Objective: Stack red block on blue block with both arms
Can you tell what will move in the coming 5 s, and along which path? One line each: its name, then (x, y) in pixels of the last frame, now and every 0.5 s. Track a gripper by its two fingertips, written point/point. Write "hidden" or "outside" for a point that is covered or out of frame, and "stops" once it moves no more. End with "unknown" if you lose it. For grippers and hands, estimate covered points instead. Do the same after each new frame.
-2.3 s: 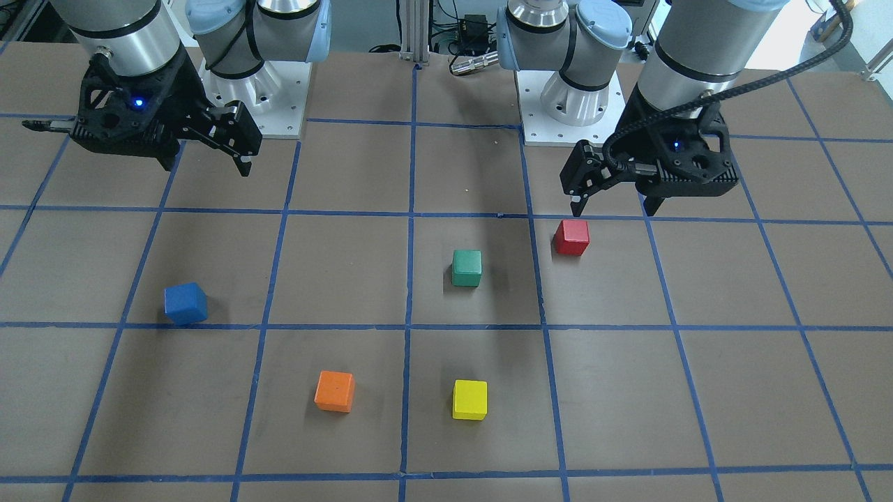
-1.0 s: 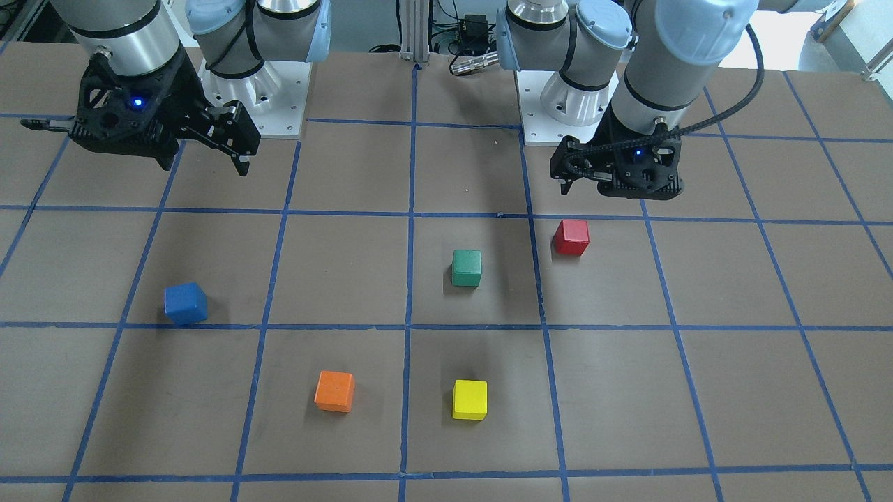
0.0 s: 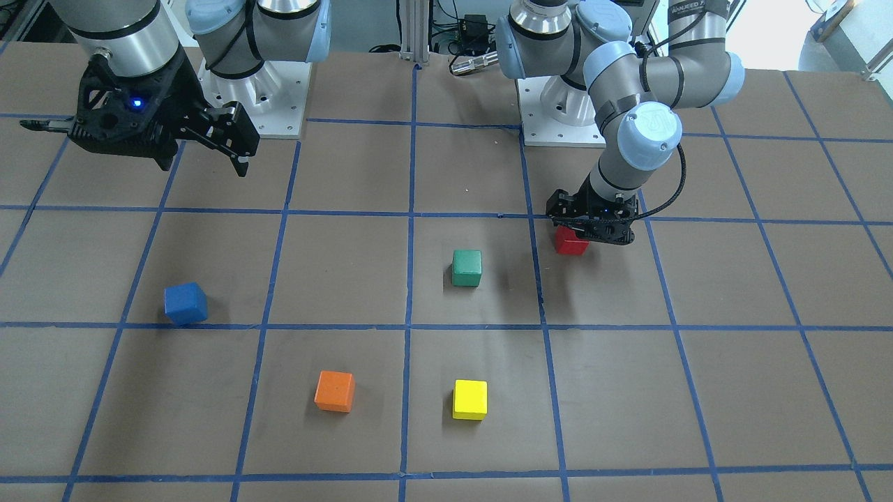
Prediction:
red block: (571, 237) (572, 242) (552, 252) (493, 271) (444, 286) hidden hidden hidden (410, 326) stops
robot's left gripper: (600, 229)/(556, 223) (591, 238)/(554, 233) (578, 252)/(551, 248) (516, 267)/(486, 262) (453, 292)/(423, 286) (425, 319)/(396, 314) (437, 335)/(390, 329) (527, 314)/(467, 305) (623, 216)/(556, 203) (653, 195)/(584, 185) (664, 196)/(595, 191)
robot's right gripper: (242, 172)/(172, 166) (243, 172)/(174, 167) (244, 173)/(175, 167) (242, 173)/(173, 167) (243, 173)/(173, 168) (239, 173)/(170, 167) (239, 174)/(170, 168) (246, 183)/(180, 177) (282, 239)/(220, 236) (365, 284)/(307, 282) (419, 302)/(366, 297)

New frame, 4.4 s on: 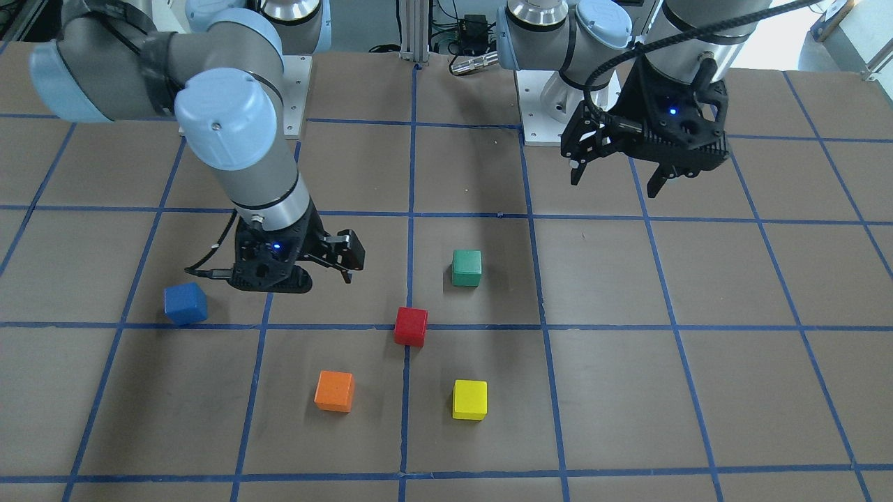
red block: (410, 326) (410, 326) (410, 326) (410, 326) (404, 325) (370, 319) (319, 309) (219, 292) (189, 294) (168, 298) (164, 299)
robot's left gripper: (646, 193)/(576, 182) (663, 198)/(595, 191) (664, 191)/(596, 188) (663, 192)/(595, 189) (663, 198)/(595, 196) (660, 199)/(592, 196) (653, 198)/(584, 194) stops
robot's right gripper: (346, 275)/(287, 273) (408, 298)/(355, 294) (436, 310)/(385, 304) (435, 319)/(386, 312) (422, 323)/(393, 319) (413, 317)/(383, 313) (341, 302)/(307, 298) (238, 284)/(202, 281) (191, 272)/(156, 276) (182, 288)/(147, 295) (186, 294)/(153, 300)

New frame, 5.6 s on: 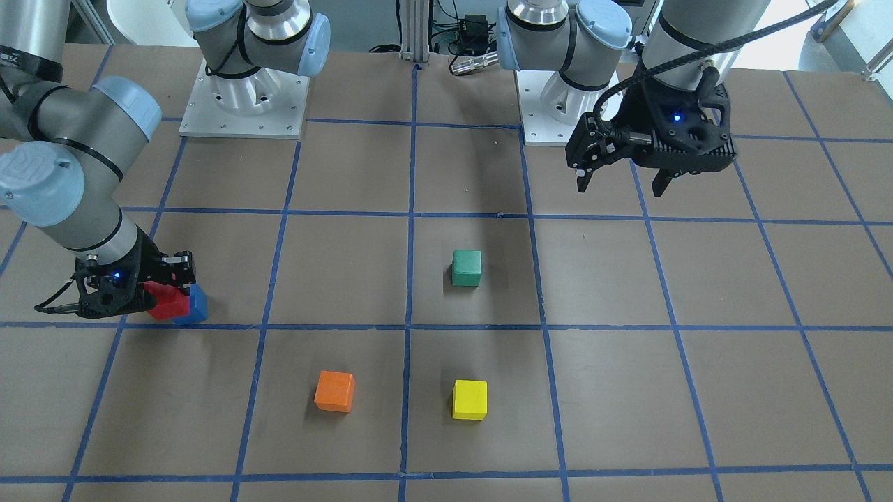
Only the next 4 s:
robot's right gripper: (185, 291)/(152, 296) (190, 289)/(158, 294) (192, 288)/(155, 294) (196, 282)/(140, 290) (170, 254)/(106, 259) (212, 217)/(143, 218) (244, 205)/(174, 206) (245, 180)/(175, 180) (246, 171)/(176, 172)

